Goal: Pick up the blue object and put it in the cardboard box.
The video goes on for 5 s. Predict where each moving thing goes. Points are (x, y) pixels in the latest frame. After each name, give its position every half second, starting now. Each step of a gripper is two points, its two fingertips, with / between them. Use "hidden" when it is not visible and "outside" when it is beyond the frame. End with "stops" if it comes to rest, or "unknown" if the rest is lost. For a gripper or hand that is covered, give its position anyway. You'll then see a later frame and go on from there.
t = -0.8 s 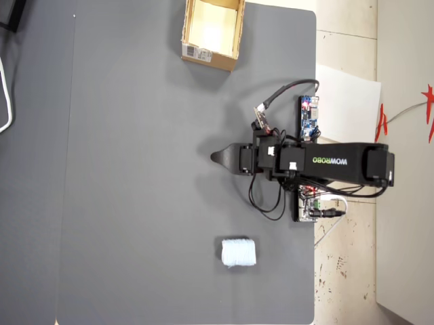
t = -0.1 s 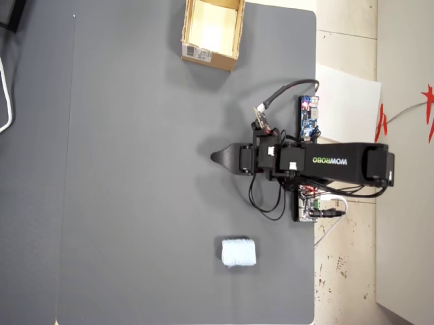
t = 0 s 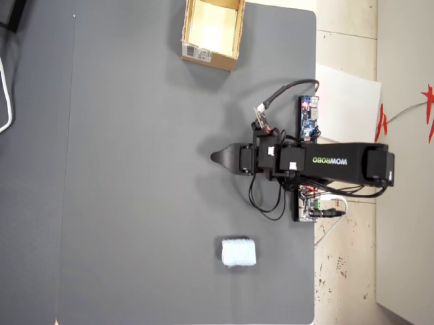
light blue yarn spool: (239, 253) (239, 253) (239, 253) (239, 253) (239, 253) (239, 253) (239, 253) (239, 253) hidden hidden (233, 263)
black robot gripper: (211, 157)/(217, 158) (211, 157)/(217, 158) (211, 157)/(217, 158) (211, 157)/(217, 158) (213, 163)/(219, 162) (221, 196)/(227, 182) (229, 228)/(235, 202) (236, 258)/(241, 221) (234, 281)/(239, 235) (231, 295)/(236, 245) (228, 294)/(234, 248)

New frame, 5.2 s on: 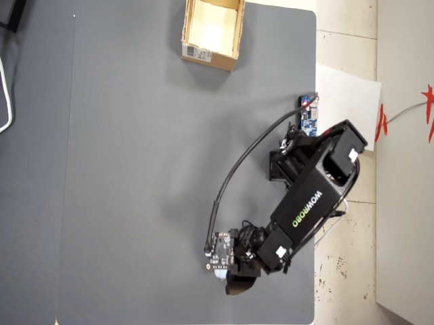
light blue yarn spool: (231, 265) (231, 267) (220, 250) (209, 233) (205, 171) (205, 79) (214, 36) (211, 27) (209, 37) stops
black robot gripper: (227, 293)/(233, 249) (232, 280)/(235, 255) (218, 263)/(225, 239) (205, 246)/(216, 223) (201, 174)/(212, 172) (203, 66)/(212, 97) (213, 19)/(219, 51) (219, 6)/(221, 41) (205, 2)/(211, 37) (191, 90)/(198, 100) (200, 139)/(207, 142)

